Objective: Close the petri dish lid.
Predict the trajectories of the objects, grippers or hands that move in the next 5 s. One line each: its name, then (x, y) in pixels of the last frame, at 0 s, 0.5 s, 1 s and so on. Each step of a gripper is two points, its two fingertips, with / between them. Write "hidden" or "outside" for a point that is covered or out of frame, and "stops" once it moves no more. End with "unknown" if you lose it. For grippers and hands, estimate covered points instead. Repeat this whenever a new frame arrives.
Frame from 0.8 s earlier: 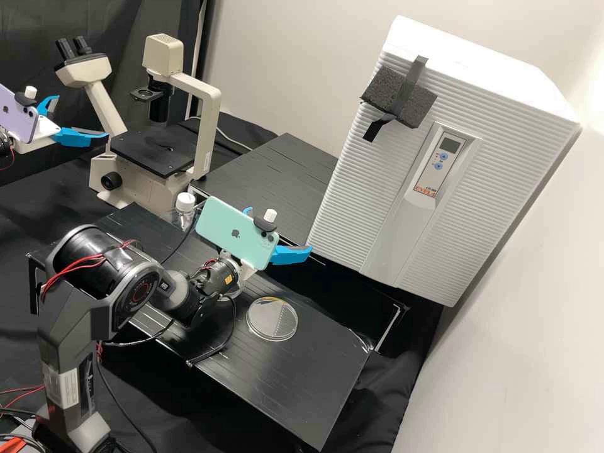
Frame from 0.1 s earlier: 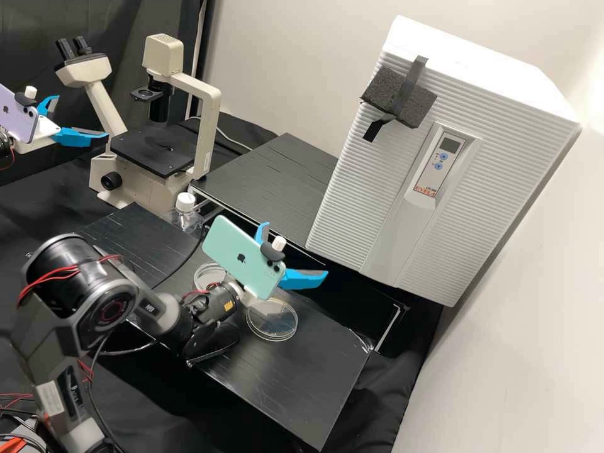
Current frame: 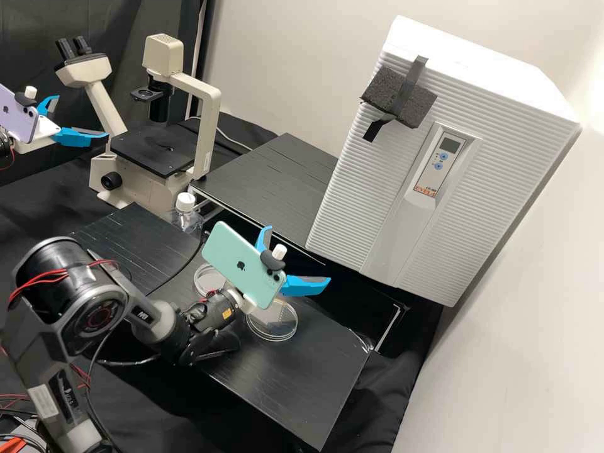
clear petri dish lid: (272, 319) (272, 319) (272, 319) (272, 319) (273, 319) (276, 320) (278, 321) (282, 322) (284, 322) (283, 316) (268, 288)
robot's right gripper: (323, 281)/(266, 230) (319, 325)/(264, 268) (310, 341)/(254, 283) (308, 344)/(251, 287) (313, 353)/(258, 296) (316, 352)/(261, 299) (312, 343)/(273, 306) (311, 343)/(273, 307) (311, 344)/(273, 307) (311, 344)/(274, 305) (294, 301)/(251, 261)

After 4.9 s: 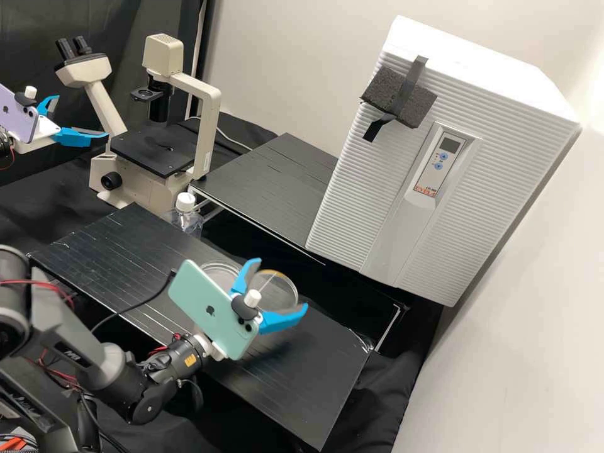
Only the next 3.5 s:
clear petri dish lid: (273, 292) (249, 274) (225, 257) (223, 268) (220, 273) (220, 279) stops
robot's right gripper: (301, 316)/(261, 274) (263, 260)/(213, 231) (253, 261)/(204, 236) (253, 269)/(204, 247) (248, 274)/(198, 255) (250, 283)/(200, 264) (258, 291)/(185, 264) (271, 292)/(199, 252)

